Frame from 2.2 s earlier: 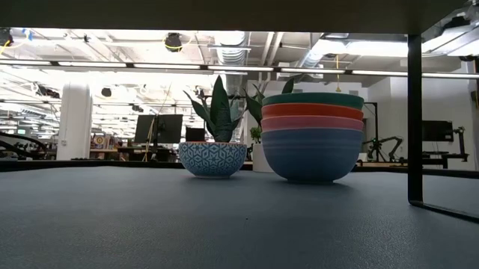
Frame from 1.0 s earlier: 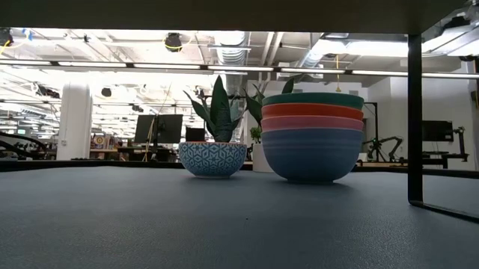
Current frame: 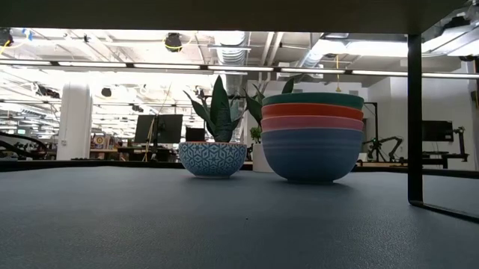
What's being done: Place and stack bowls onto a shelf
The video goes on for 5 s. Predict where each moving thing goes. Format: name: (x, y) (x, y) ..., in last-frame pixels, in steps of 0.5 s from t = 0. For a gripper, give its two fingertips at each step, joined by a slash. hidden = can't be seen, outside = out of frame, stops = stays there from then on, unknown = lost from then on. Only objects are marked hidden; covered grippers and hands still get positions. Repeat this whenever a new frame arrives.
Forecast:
robot's left gripper: outside outside outside (220, 69)/(232, 64) (218, 118)/(229, 118) (214, 133)/(221, 133) (204, 153)/(209, 154) (211, 141)/(212, 141) (219, 59)/(219, 58) outside outside
robot's right gripper: outside (241, 9)/(252, 21) (289, 21)/(297, 27) outside outside outside outside outside outside outside/(329, 2) (306, 6)/(314, 13)

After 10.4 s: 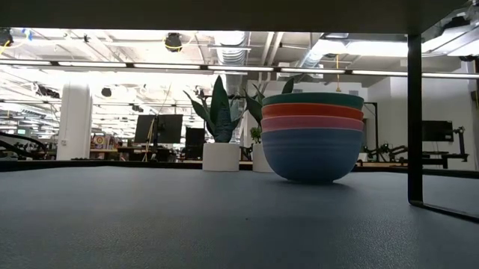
green bowl: (313, 118) (313, 118) (313, 118) (313, 118) (313, 118) (313, 118) (313, 117) (313, 117) (306, 117) (298, 116) hidden
orange-red bowl: (312, 130) (312, 130) (312, 130) (312, 130) (312, 130) (312, 130) (312, 129) (312, 129) (307, 129) (297, 129) (293, 132)
pink bowl: (312, 142) (312, 142) (312, 142) (312, 142) (312, 142) (312, 142) (312, 141) (311, 141) (307, 140) (298, 140) (293, 143)
light blue bowl: (312, 155) (312, 155) (312, 155) (312, 155) (312, 155) (312, 155) (312, 154) (311, 154) (307, 153) (299, 153) (293, 155)
robot's right gripper: (294, 11)/(301, 19) (294, 11)/(301, 19) (294, 11)/(301, 19) (294, 11)/(301, 19) (286, 6)/(294, 15) (299, 54)/(306, 56) (317, 117)/(324, 119) (293, 80)/(301, 86) (298, 123)/(303, 124) (301, 108)/(301, 108) (279, 29)/(279, 30)

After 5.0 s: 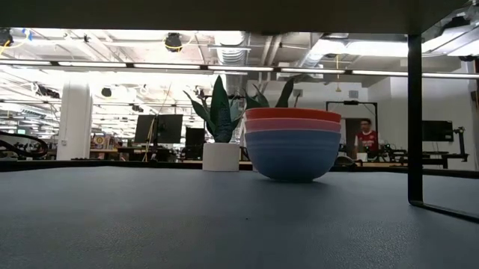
robot's right gripper: (279, 29)/(279, 30) outside outside outside outside outside (277, 17)/(284, 24) (292, 108)/(298, 107) (303, 141)/(307, 141) (299, 117)/(303, 119) (290, 126)/(294, 127)

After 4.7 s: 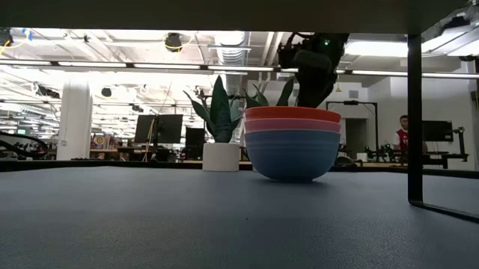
orange-red bowl: (292, 131) (293, 131) (289, 133) (287, 134) (287, 134) (287, 134) (287, 134) (286, 128) (285, 101) hidden hidden
robot's right gripper: (298, 115)/(302, 118) (287, 119)/(290, 120) (290, 114)/(290, 114) (282, 82)/(282, 82) (285, 82)/(290, 87) (285, 82)/(288, 86) (282, 108)/(285, 109) (287, 121)/(288, 121) (291, 99)/(292, 99) (287, 4)/(287, 5) outside

